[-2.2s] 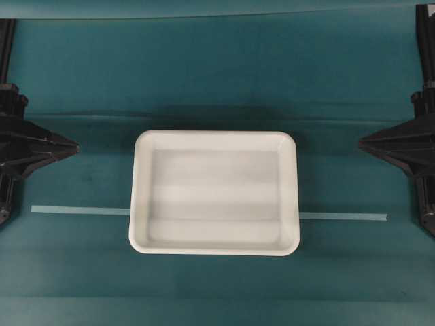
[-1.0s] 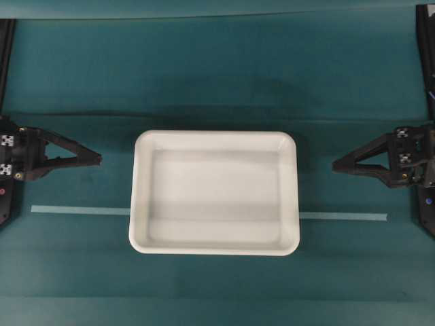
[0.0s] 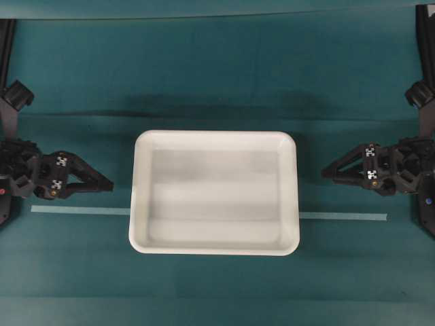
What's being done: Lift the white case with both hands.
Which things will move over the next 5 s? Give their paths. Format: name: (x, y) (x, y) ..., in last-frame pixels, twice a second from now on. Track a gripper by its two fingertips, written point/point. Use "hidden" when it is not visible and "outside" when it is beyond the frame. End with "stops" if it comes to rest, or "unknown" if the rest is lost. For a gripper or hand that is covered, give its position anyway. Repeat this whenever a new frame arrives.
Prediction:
robot's left gripper: (108, 188)/(121, 186) (106, 178)/(119, 174) (111, 174)/(124, 173) (125, 183)/(137, 183) (139, 189)/(154, 190) (141, 189)/(155, 190) (136, 189)/(150, 190) (137, 189)/(145, 190) (139, 189)/(144, 190) (137, 189)/(139, 189) (140, 182)/(142, 182)
robot's right gripper: (318, 171)/(333, 176) (324, 165)/(337, 170) (314, 168)/(329, 172) (292, 182)/(307, 186) (289, 185)/(304, 189) (287, 186)/(301, 190) (288, 187)/(301, 190) (286, 187)/(298, 190) (290, 183)/(294, 184) stops

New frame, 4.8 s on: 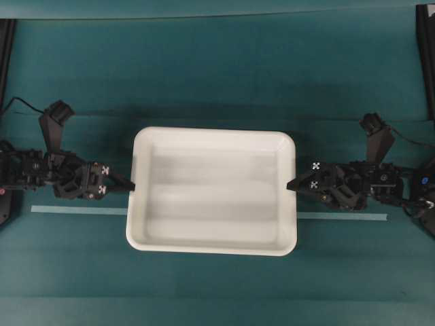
white plastic case: (212, 190) (216, 184) (217, 172) (223, 158) (234, 144) (234, 134) (232, 128) (229, 133) (226, 139) (222, 154) (218, 167)
robot's left gripper: (137, 186)/(140, 186) (141, 179)/(143, 179) (135, 168)/(137, 168) (132, 151)/(133, 150) (135, 138)/(136, 137) (133, 131)/(134, 130) (130, 123)/(130, 122) (129, 120)/(130, 119) (130, 127)/(131, 126) (134, 150)/(136, 150) (134, 162)/(136, 162)
robot's right gripper: (288, 184)/(291, 186) (294, 178)/(298, 180) (303, 165)/(306, 168) (313, 152)/(316, 155) (334, 133)/(336, 137) (337, 120)/(339, 125) (340, 116)/(341, 121) (343, 114)/(343, 119) (329, 120)/(331, 124) (313, 152)/(317, 154) (300, 163)/(305, 164)

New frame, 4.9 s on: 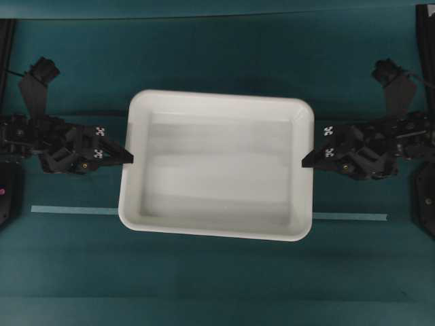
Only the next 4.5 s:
white plastic case: (218, 165) (215, 173) (215, 174) stops
robot's left gripper: (133, 160)/(135, 159) (133, 169)/(135, 169) (132, 174)/(135, 173) (130, 175)/(132, 175) (134, 176)/(136, 176) (134, 176)/(136, 175) (135, 176)/(137, 175) (119, 178)/(146, 173) (121, 174)/(150, 168) (123, 154)/(143, 155)
robot's right gripper: (303, 161)/(307, 163) (296, 168)/(301, 170) (293, 170)/(298, 170) (292, 169)/(297, 170) (295, 171)/(299, 171) (294, 171)/(299, 172) (295, 172)/(300, 172) (291, 171)/(314, 174) (294, 162)/(318, 167) (308, 150)/(327, 149)

